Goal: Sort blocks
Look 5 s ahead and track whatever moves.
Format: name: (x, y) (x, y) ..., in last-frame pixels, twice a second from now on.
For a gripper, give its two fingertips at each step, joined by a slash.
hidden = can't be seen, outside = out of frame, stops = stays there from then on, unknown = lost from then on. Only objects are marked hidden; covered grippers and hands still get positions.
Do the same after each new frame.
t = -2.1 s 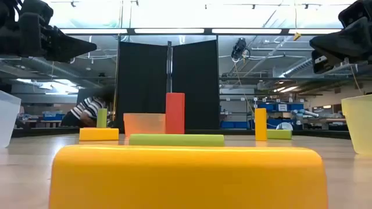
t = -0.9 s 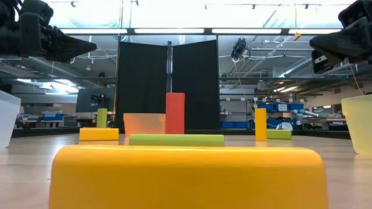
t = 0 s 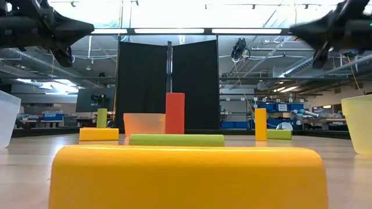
yellow block: (261, 124) (261, 124) (261, 124) (261, 124) (261, 124) (261, 124) (256, 107) hidden hidden hidden hidden
robot's left gripper: (94, 28)/(94, 27) (100, 42)/(99, 41) (105, 46)/(105, 45) (105, 47)/(105, 46) (105, 47)/(105, 46) (105, 47)/(105, 46) (105, 47)/(105, 47) (105, 47)/(105, 47) (105, 47)/(105, 46) (105, 56)/(106, 55) (98, 81)/(104, 74)
robot's right gripper: (287, 34)/(286, 36) (269, 53)/(269, 54) (256, 79)/(257, 82) (254, 102)/(259, 101) (253, 117)/(259, 114) (253, 125)/(258, 123) (251, 110)/(252, 110) (323, 57)/(315, 63) outside outside outside/(284, 11)

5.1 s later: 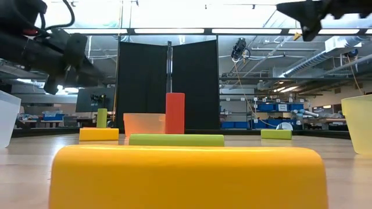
green block: (102, 122) (102, 122) (102, 122) (102, 122) (102, 122) (102, 122) (102, 122) (102, 122) (103, 121) (111, 117) (95, 94)
robot's left gripper: (98, 84)/(105, 78) (101, 96)/(109, 90) (101, 96)/(110, 90) (101, 96)/(110, 90) (99, 101)/(108, 97) (98, 101)/(109, 97) (97, 110)/(109, 107) (98, 118)/(111, 117) (100, 123)/(109, 123) (109, 118)/(114, 118) (128, 89)/(129, 86)
robot's right gripper: outside/(274, 9) (253, 16)/(252, 28) (242, 20)/(242, 32) (239, 21)/(239, 34) (239, 20)/(239, 33) (237, 23)/(237, 35) (236, 24)/(237, 35) (236, 24)/(237, 35) (236, 24)/(237, 35) (236, 27)/(237, 37) (236, 27)/(237, 38)

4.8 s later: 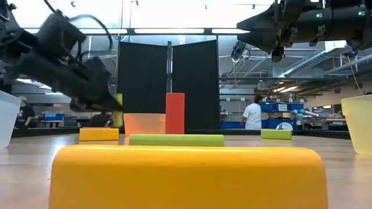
green block: (118, 110) (61, 69) (15, 35) hidden hidden hidden hidden hidden hidden hidden hidden
red block: (175, 117) (175, 117) (175, 117) (175, 117) (175, 117) (175, 117) (175, 117) (175, 117) (173, 115) (146, 83) (159, 70)
robot's left gripper: (120, 111)/(123, 109) (100, 75)/(94, 69) outside outside (29, 55)/(1, 32) (100, 12)/(103, 4) (99, 18)/(103, 11) (100, 15)/(104, 8) (101, 14)/(105, 7) (100, 16)/(106, 8) (104, 19)/(111, 12)
robot's right gripper: (236, 27)/(237, 38) (236, 28)/(237, 38) (236, 29)/(237, 39) (236, 30)/(237, 39) (214, 31)/(212, 42) (186, 71)/(183, 80) (175, 94)/(174, 102) (172, 105)/(172, 110) (170, 104)/(170, 106) (145, 68)/(147, 69) (158, 61)/(161, 62)

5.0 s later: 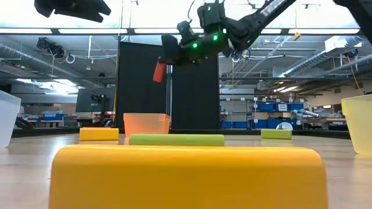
red block: (159, 70) (148, 120) hidden hidden hidden hidden hidden hidden hidden hidden hidden
yellow block: (99, 134) (99, 134) (99, 134) (99, 134) (99, 134) (99, 134) (99, 134) (137, 124) (237, 83) (340, 74) hidden
robot's left gripper: (104, 19)/(111, 12) (105, 25)/(112, 19) (108, 57)/(117, 54) (121, 83)/(129, 83) (121, 114)/(127, 117) (110, 126)/(114, 130) (99, 140)/(101, 144) (140, 128)/(142, 128) (245, 88)/(248, 85) (353, 75)/(361, 70) outside
robot's right gripper: (158, 61)/(161, 62) (146, 86)/(150, 87) (165, 62)/(171, 64) (213, 49)/(216, 54) (226, 42)/(227, 49) (228, 41)/(228, 50) (231, 35)/(230, 45) outside/(236, 7) outside outside outside

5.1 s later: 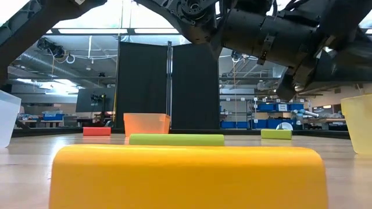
green block: (276, 134) (276, 134) (276, 134) (276, 134) (276, 134) (276, 134) (232, 100) (188, 65) (97, 18) hidden hidden
robot's left gripper: outside outside (224, 49)/(227, 45) (160, 39)/(161, 35) (141, 33)/(142, 29) (139, 38)/(140, 34) (138, 38)/(139, 34) (137, 57)/(139, 54) (137, 62)/(139, 59) (133, 60)/(135, 57) (130, 67)/(132, 64)
robot's right gripper: outside outside outside/(258, 11) (261, 89)/(269, 91) (271, 122)/(277, 120) (274, 140)/(280, 137) (267, 134)/(269, 133) (196, 69)/(197, 73) (94, 8)/(97, 16) outside outside

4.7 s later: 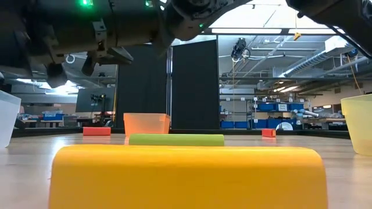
red block: (96, 131) (96, 131) (96, 131) (96, 131) (96, 131) (96, 131) (102, 120) (115, 109) (148, 100) hidden hidden
robot's left gripper: (131, 64)/(133, 61) (122, 78)/(125, 76) (114, 97)/(121, 97) (108, 110)/(112, 111) (95, 119)/(100, 121) (89, 130)/(94, 132) (87, 137)/(88, 138) (111, 108)/(113, 108) (145, 110)/(147, 110) (149, 108)/(159, 104) (173, 65)/(178, 57)
robot's right gripper: outside outside/(25, 25) (167, 20)/(172, 32) (235, 22)/(236, 32) (240, 25)/(242, 35) (240, 25)/(242, 35) (240, 26)/(243, 35) (240, 23)/(243, 33) (238, 25)/(242, 35) (238, 27)/(242, 36) (233, 59)/(235, 66)

